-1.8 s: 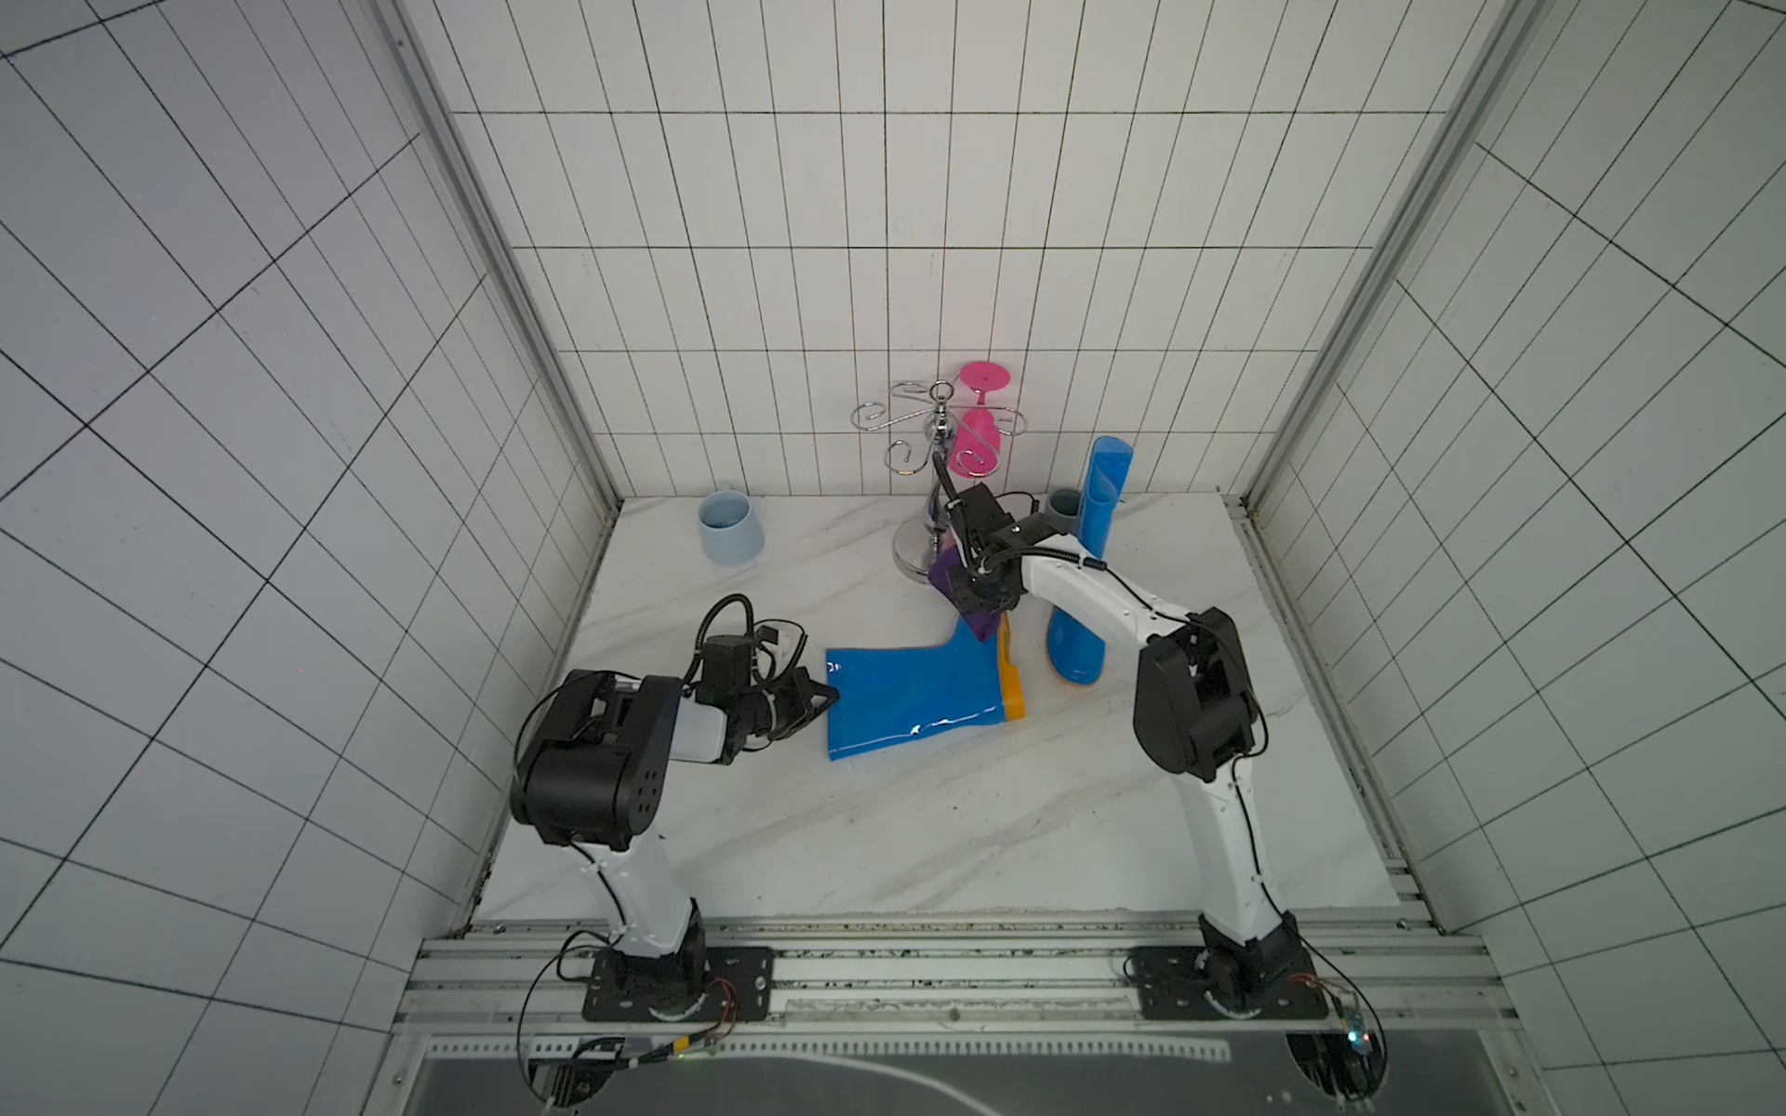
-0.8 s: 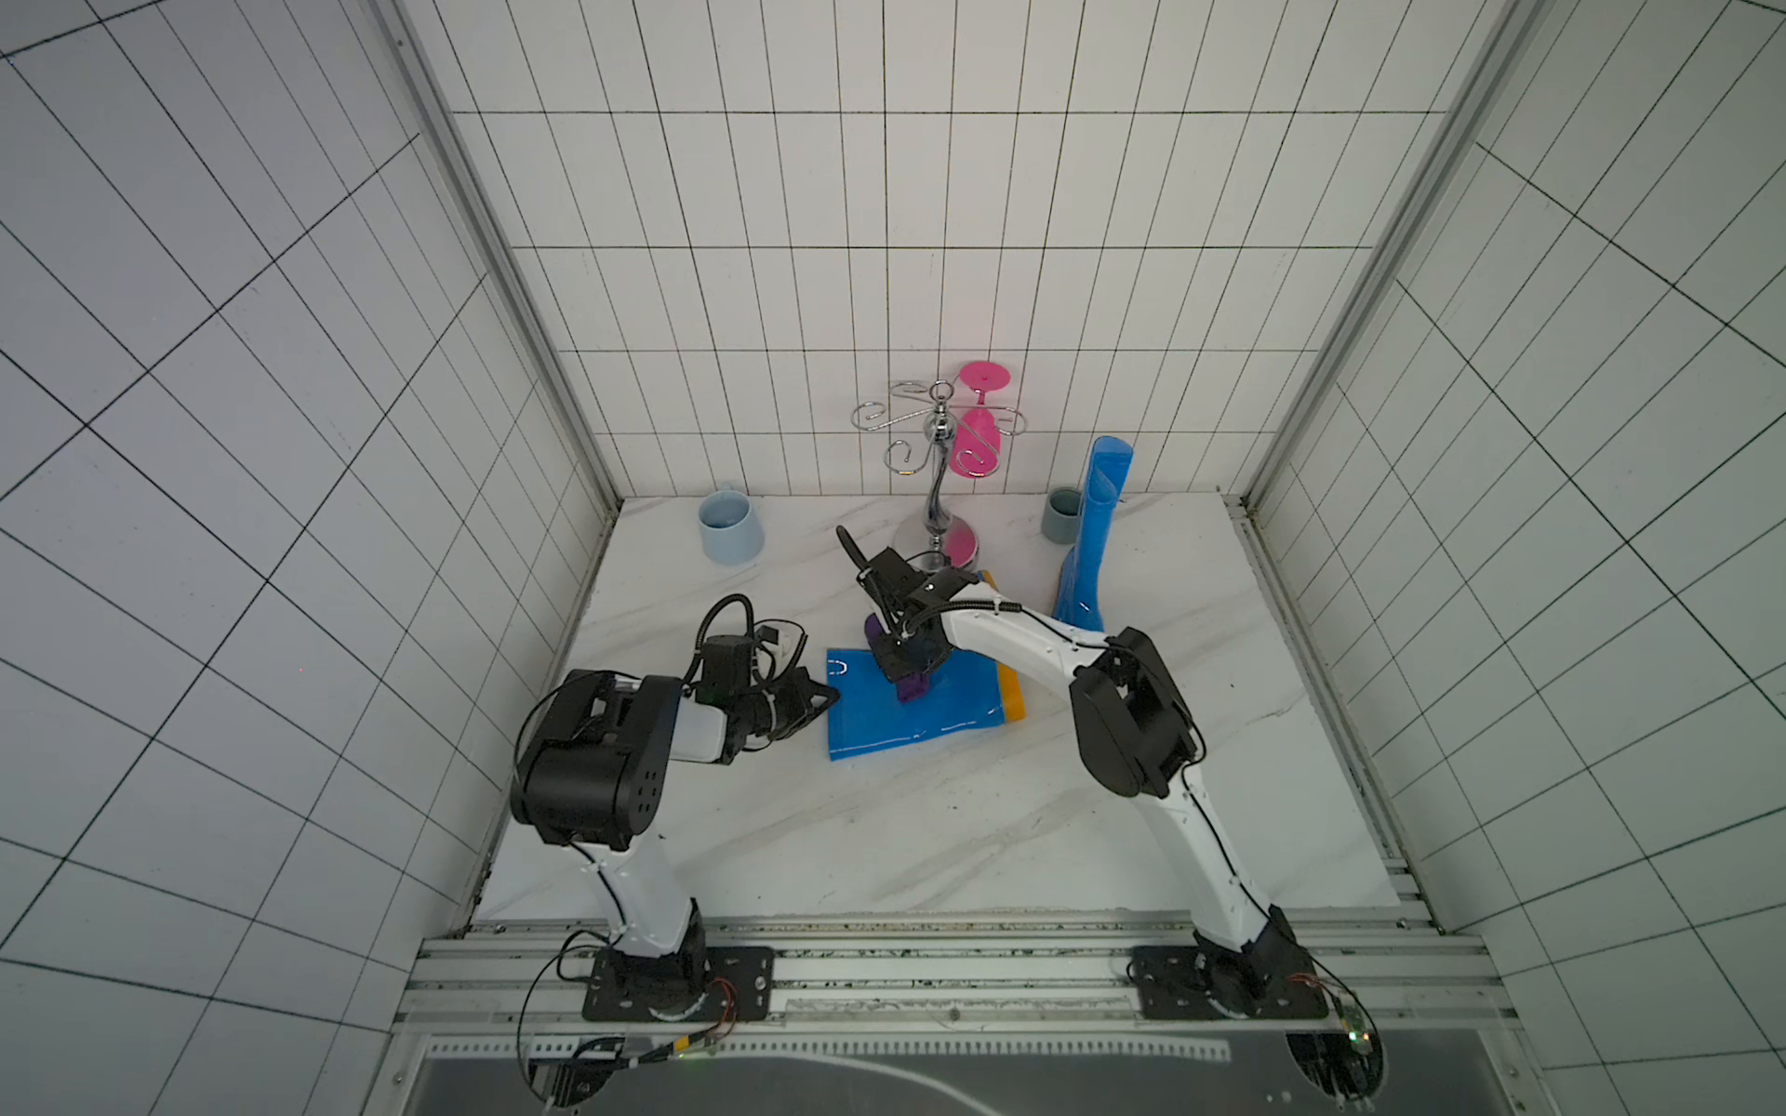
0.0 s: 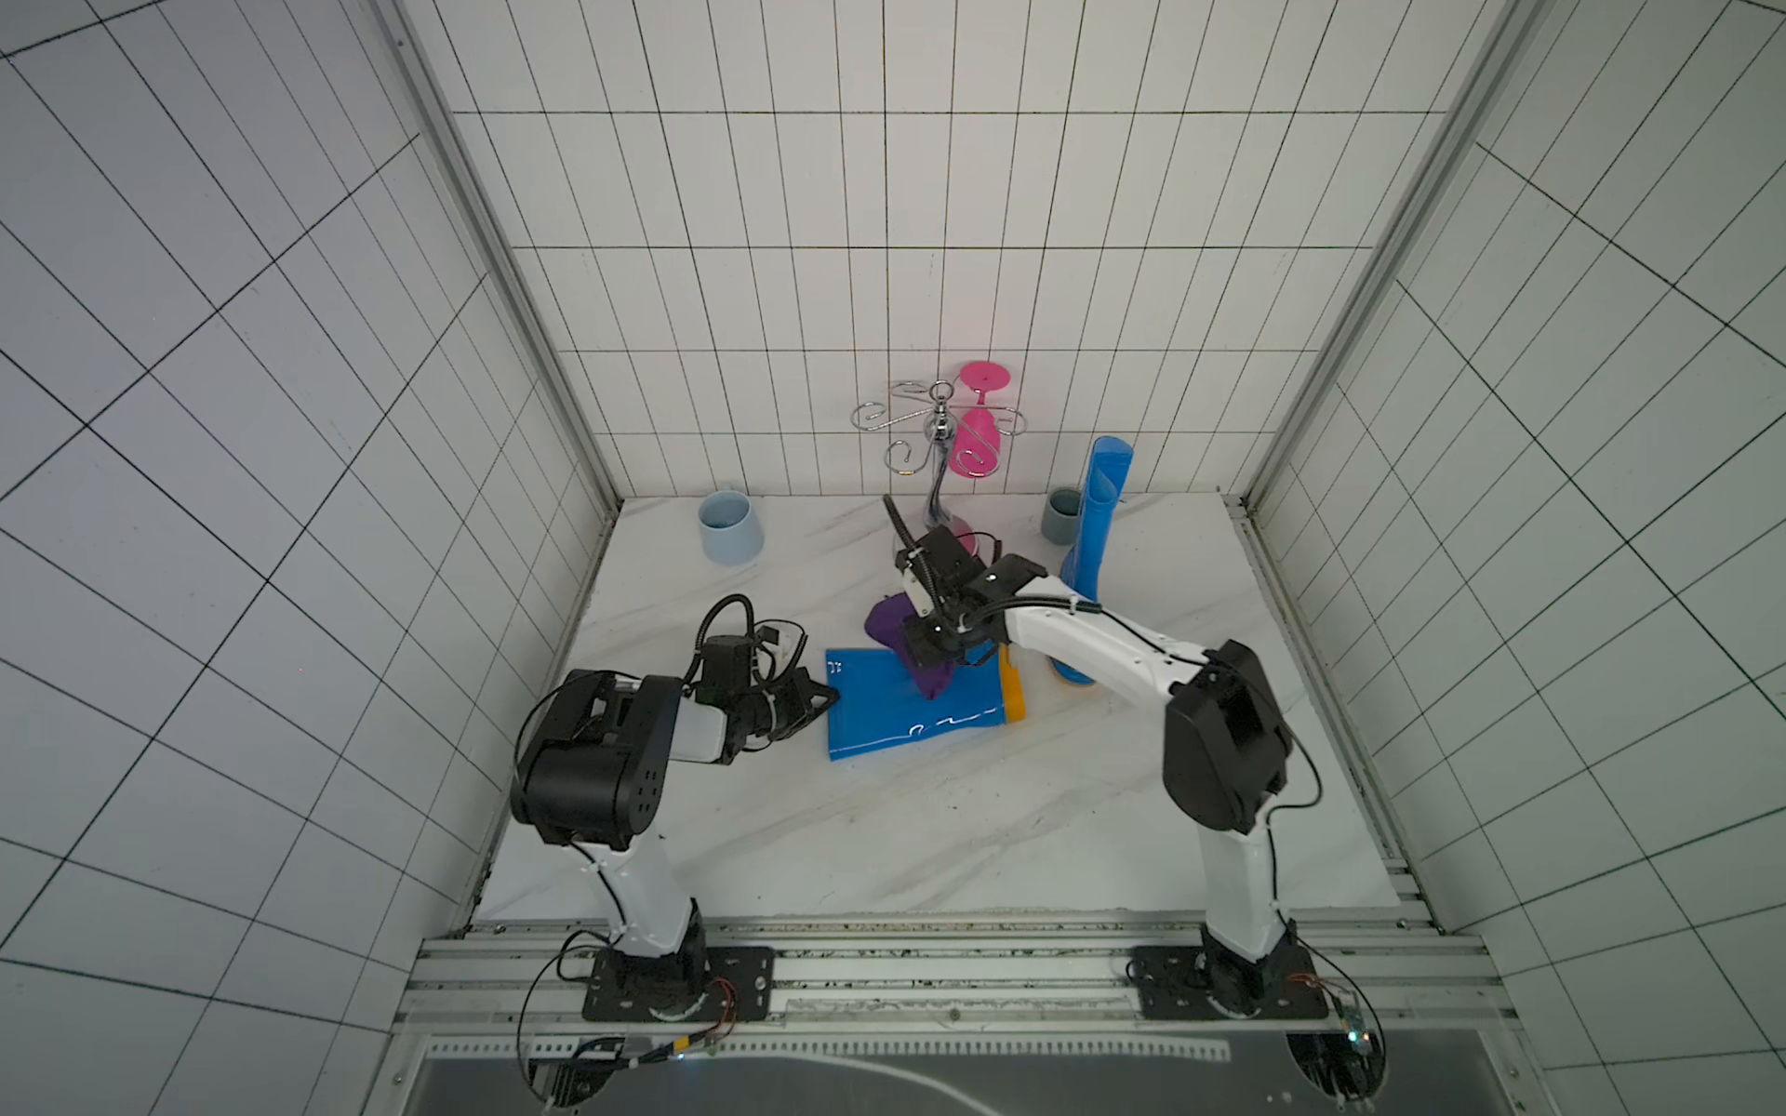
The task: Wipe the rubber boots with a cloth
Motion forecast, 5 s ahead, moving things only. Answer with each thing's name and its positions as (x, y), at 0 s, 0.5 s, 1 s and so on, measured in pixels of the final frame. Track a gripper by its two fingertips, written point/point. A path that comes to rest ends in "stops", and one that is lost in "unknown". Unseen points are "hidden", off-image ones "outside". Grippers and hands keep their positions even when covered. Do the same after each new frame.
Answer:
blue rubber boot: (932, 678) (932, 678) (932, 678) (946, 650) (952, 644) (951, 677) (954, 736) (953, 762) (957, 755) stops
purple cloth: (910, 642) (1141, 653) (1180, 720) stops
robot's left gripper: (838, 696)/(839, 695) (839, 696)/(839, 695) (840, 686)/(840, 686) (877, 610)/(877, 610) (944, 568)/(945, 568) (951, 625)/(952, 626) (931, 602)/(947, 619) (898, 605)/(924, 626) (863, 658)/(888, 675) (854, 671)/(879, 687) (870, 671)/(893, 686)
robot's right gripper: (919, 646)/(922, 645) (1139, 660)/(1143, 661) (1160, 717)/(1181, 727) (1181, 677)/(1214, 692) (1169, 665)/(1198, 679) (1152, 654)/(1180, 668) (1079, 599)/(1104, 597) (1040, 609)/(1053, 591) (987, 665)/(993, 638) (945, 689)/(949, 659) (945, 700)/(949, 670)

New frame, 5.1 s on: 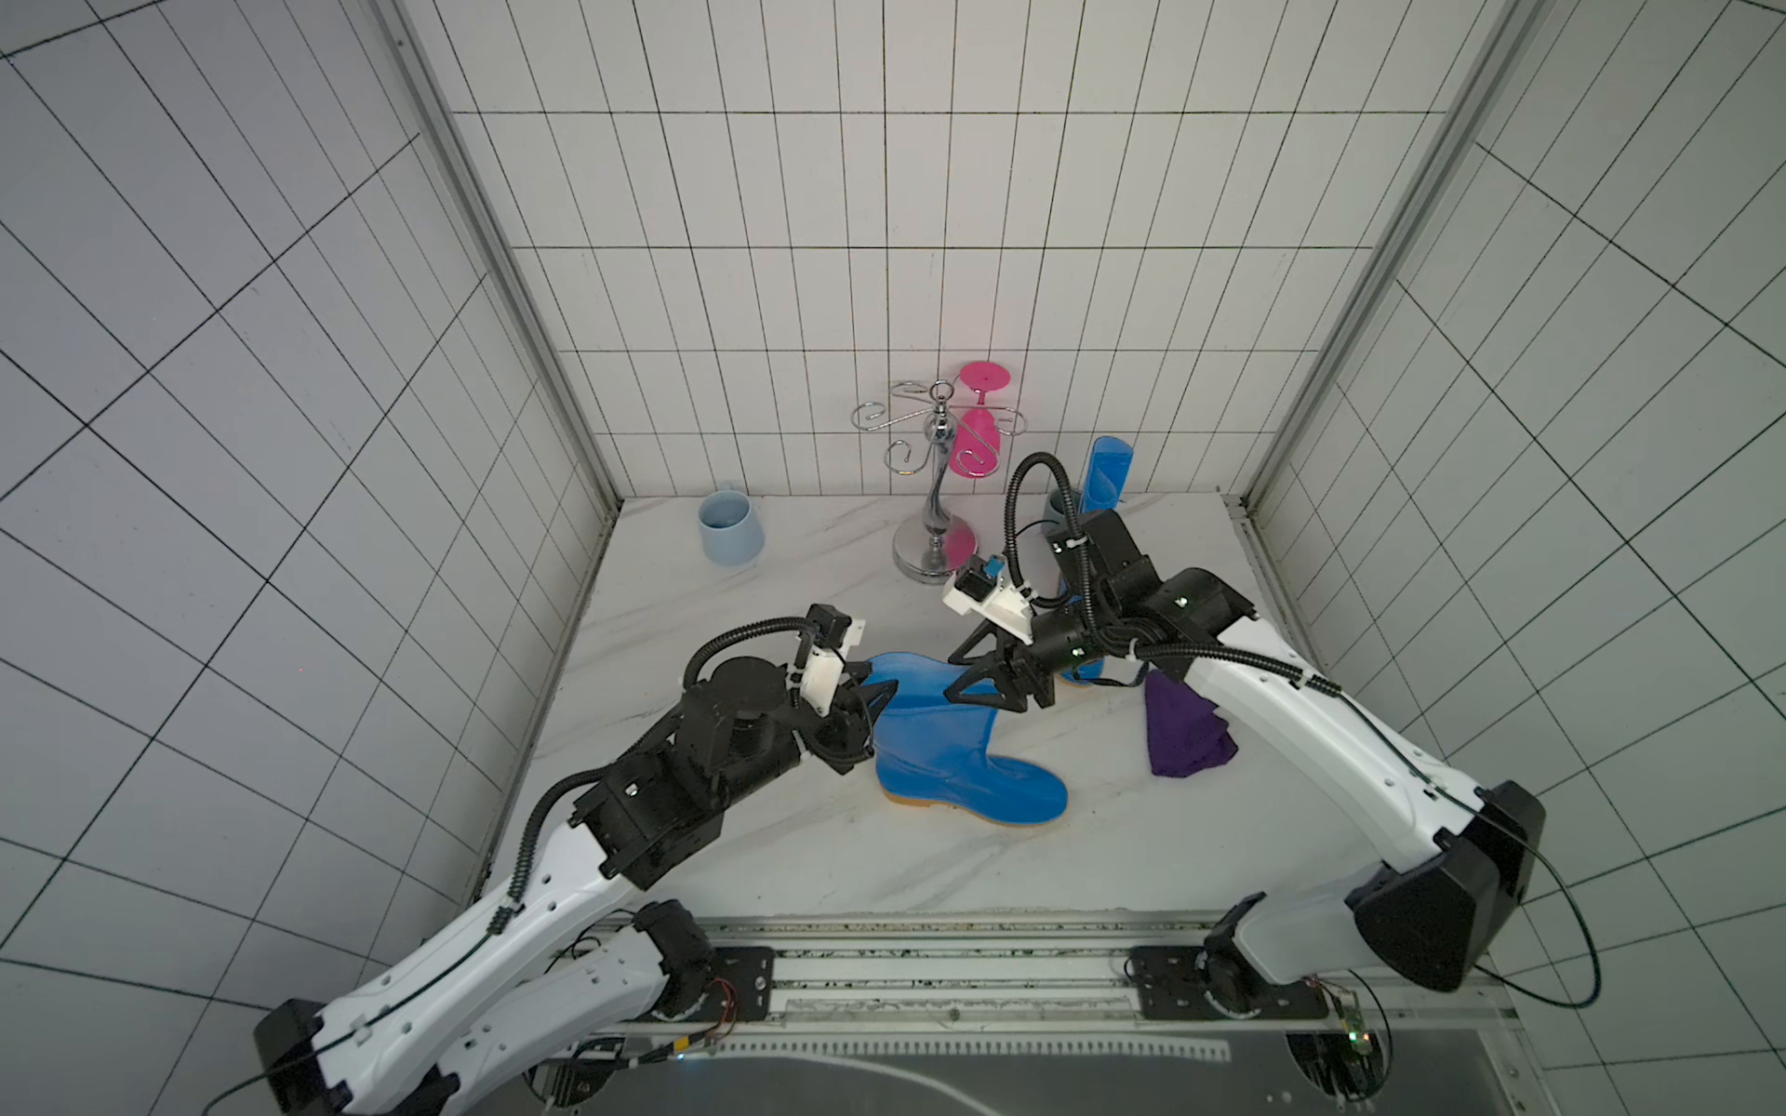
blue rubber boot: (954, 745) (954, 748) (947, 737) (960, 685) (988, 608) (999, 586) stops
robot's left gripper: (872, 669)/(895, 684) (878, 659)/(900, 673) (872, 649)/(893, 663) (844, 635)/(868, 647) (842, 641)/(866, 652) (840, 640)/(865, 651) (841, 640)/(867, 651) (818, 627)/(856, 637) (758, 621)/(831, 627) (708, 653)/(784, 650) (635, 661)/(706, 637)
robot's right gripper: (946, 697)/(950, 667) (942, 718)/(945, 686) (933, 704)/(934, 701) (920, 601)/(923, 599) (987, 540)/(990, 540) (1006, 512)/(1009, 512) (992, 506)/(1030, 507) (1097, 506)/(1155, 510) (1154, 619)/(1213, 631) (1159, 640)/(1219, 646) (1161, 638)/(1233, 650)

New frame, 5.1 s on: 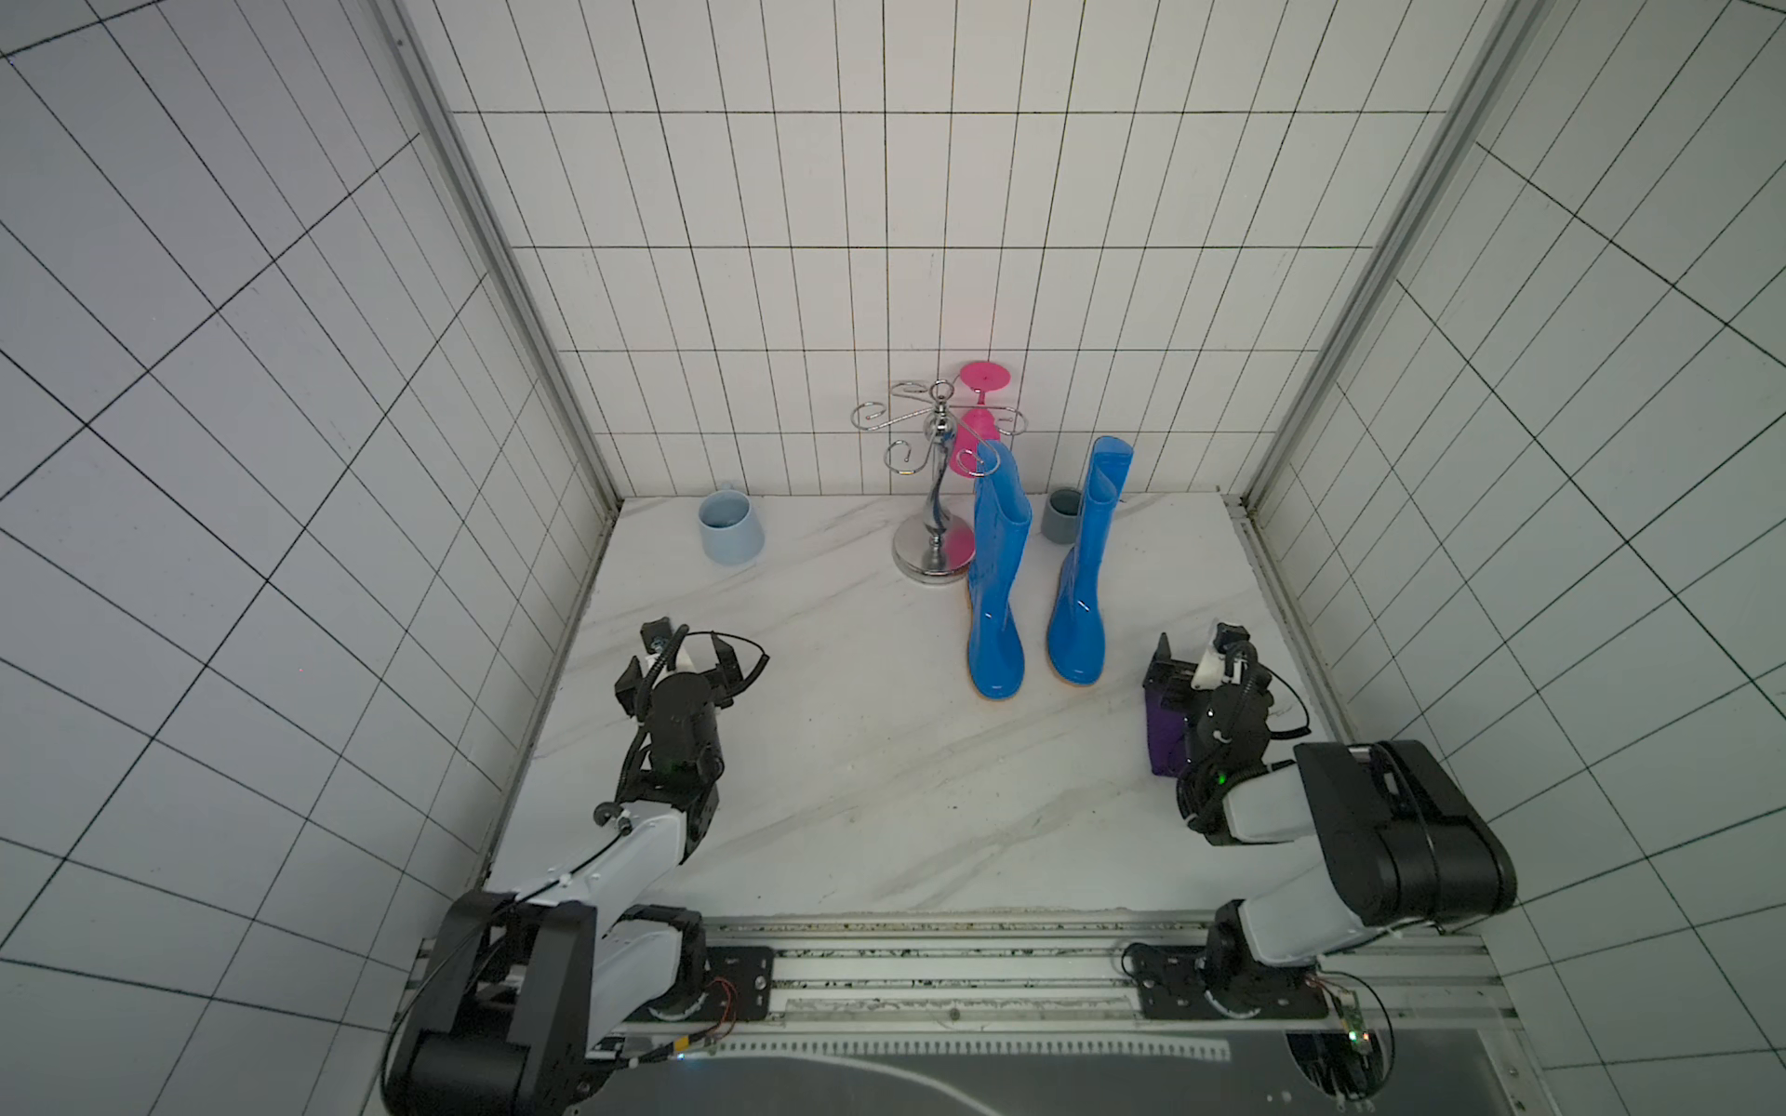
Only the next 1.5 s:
robot's left gripper: (639, 661)/(709, 637) (661, 664)/(727, 645) (669, 637)/(735, 621) (672, 641)/(738, 626)

